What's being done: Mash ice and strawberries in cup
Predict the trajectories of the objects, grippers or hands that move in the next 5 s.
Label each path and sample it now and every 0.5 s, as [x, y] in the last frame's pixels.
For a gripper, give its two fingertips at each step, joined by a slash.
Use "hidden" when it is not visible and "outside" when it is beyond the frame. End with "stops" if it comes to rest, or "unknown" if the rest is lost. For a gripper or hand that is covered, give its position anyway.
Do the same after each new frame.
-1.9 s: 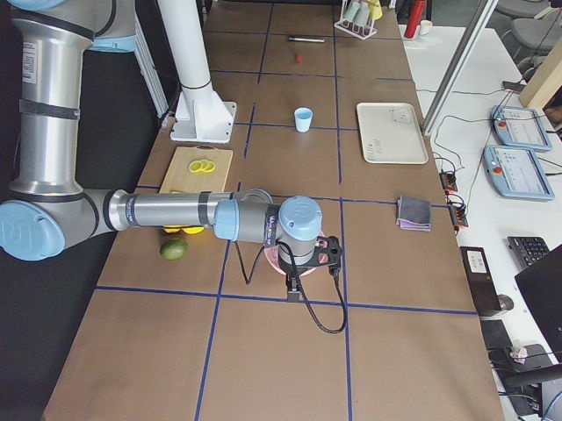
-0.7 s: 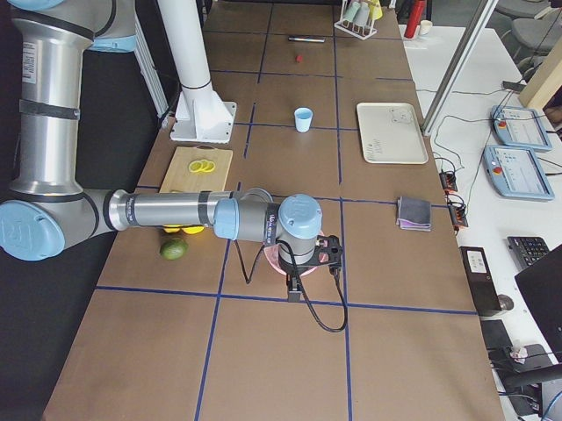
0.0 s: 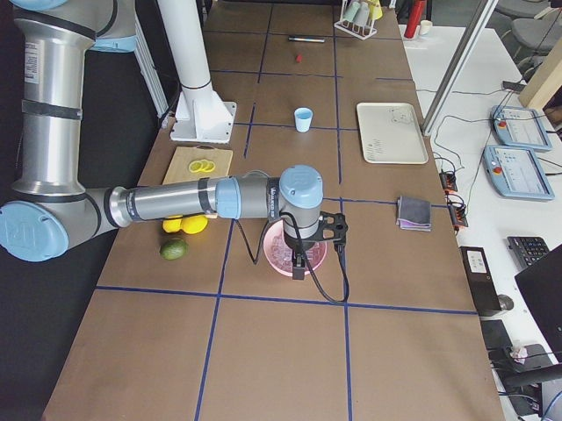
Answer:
clear ice cube: hidden [290, 246] [290, 246] [290, 246] [290, 246] [290, 246] [290, 246] [290, 246] [295, 235] [305, 212] [315, 189]
robot's right gripper: [300, 246]/[299, 276] [302, 214]/[298, 241] [300, 212]/[296, 236] [295, 217]/[292, 240] [291, 221]/[289, 241] [291, 227]/[290, 245] [291, 230]/[290, 246] [290, 233]/[289, 248] [289, 235]/[289, 247] [291, 226]/[291, 231] [310, 191]/[310, 197]

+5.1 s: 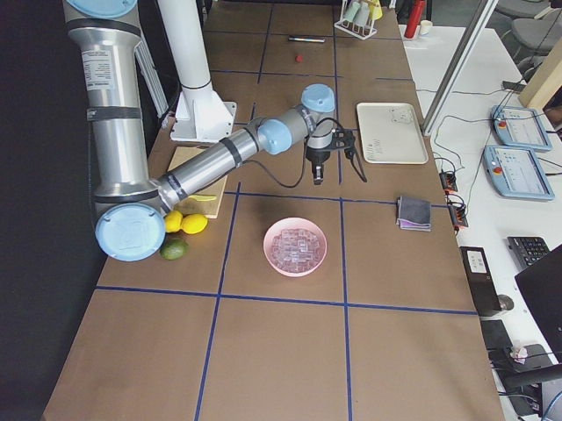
clear ice cube: [318, 182] [321, 148] [323, 116] [316, 113] [309, 111] hidden hidden hidden hidden hidden hidden
robot's right gripper: [317, 178]/[318, 183] [332, 134]/[332, 138] [322, 113]/[322, 116] [313, 104]/[313, 108] [306, 107]/[306, 110] [306, 106]/[306, 110] [306, 100]/[306, 112] [314, 96]/[313, 110] [321, 107]/[318, 123] [314, 137]/[313, 155] [301, 183]/[303, 205]

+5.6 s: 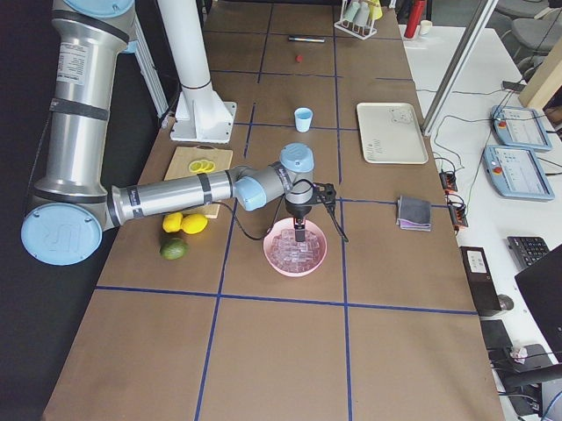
clear ice cube: [296, 261] [296, 261] [296, 261] [296, 261] [296, 261] [296, 261] [296, 261] [295, 258] [292, 247] [296, 214] [309, 168]
robot's right gripper: [299, 217]/[300, 240] [299, 232]/[299, 254] [297, 239]/[298, 257] [297, 243]/[297, 261] [295, 245]/[295, 262] [294, 246]/[294, 262] [294, 246]/[294, 262] [293, 250]/[293, 261] [292, 247]/[292, 253] [292, 216]/[292, 222] [311, 156]/[311, 160]

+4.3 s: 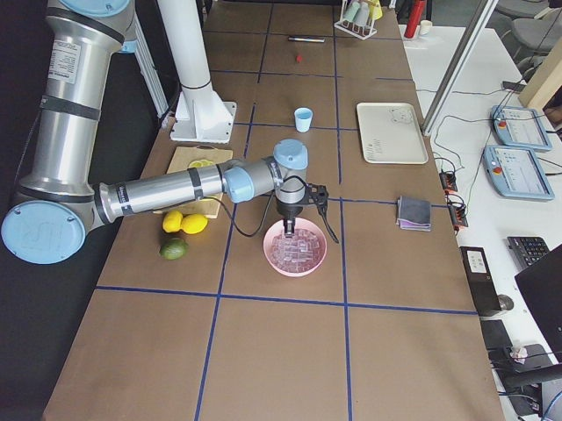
clear ice cube: [289, 235] [308, 181] [307, 151] [303, 124] [302, 107] [303, 107] hidden hidden hidden hidden hidden
robot's right gripper: [289, 232]/[289, 238] [306, 180]/[306, 185] [310, 126]/[310, 130] [303, 108]/[303, 111] [303, 105]/[302, 108] [304, 106]/[303, 109] [304, 104]/[303, 109] [304, 103]/[302, 110] [304, 99]/[302, 110] [306, 95]/[303, 108] [311, 103]/[309, 119]

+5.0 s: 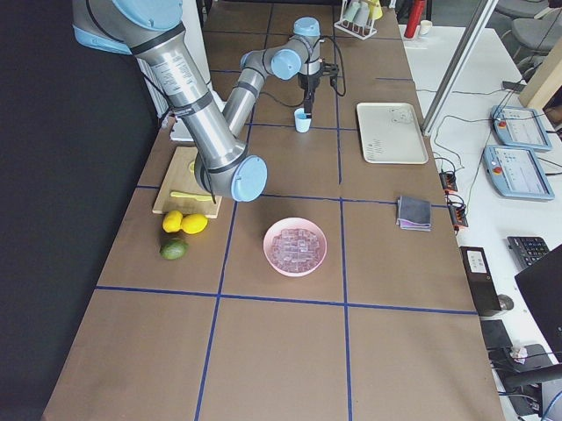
clear ice cube: [301, 254] [301, 254] [301, 254] [301, 254] [301, 254] [301, 254] [301, 254] [304, 245] [310, 230] [315, 215] [314, 188]
robot's right gripper: [311, 104]/[309, 119] [311, 138]/[310, 157] [304, 180]/[304, 201] [301, 216]/[300, 239] [301, 231]/[300, 253] [302, 235]/[302, 256] [302, 240]/[301, 254] [302, 243]/[301, 255] [305, 244]/[304, 249] [310, 224]/[310, 230] [324, 167]/[324, 172]

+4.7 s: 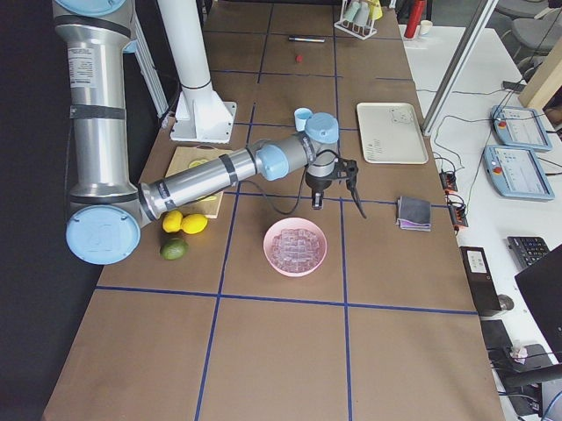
clear ice cube: [317, 208] [311, 173] [304, 137] [300, 109] [303, 109] [304, 108] [304, 108] [304, 108] hidden hidden hidden
robot's right gripper: [317, 202]/[317, 208] [320, 142]/[320, 146] [304, 116]/[303, 119] [301, 108]/[300, 111] [303, 108]/[302, 111] [304, 107]/[303, 110] [304, 106]/[303, 109] [304, 104]/[304, 109] [305, 102]/[303, 110] [307, 98]/[305, 110] [315, 102]/[313, 115]

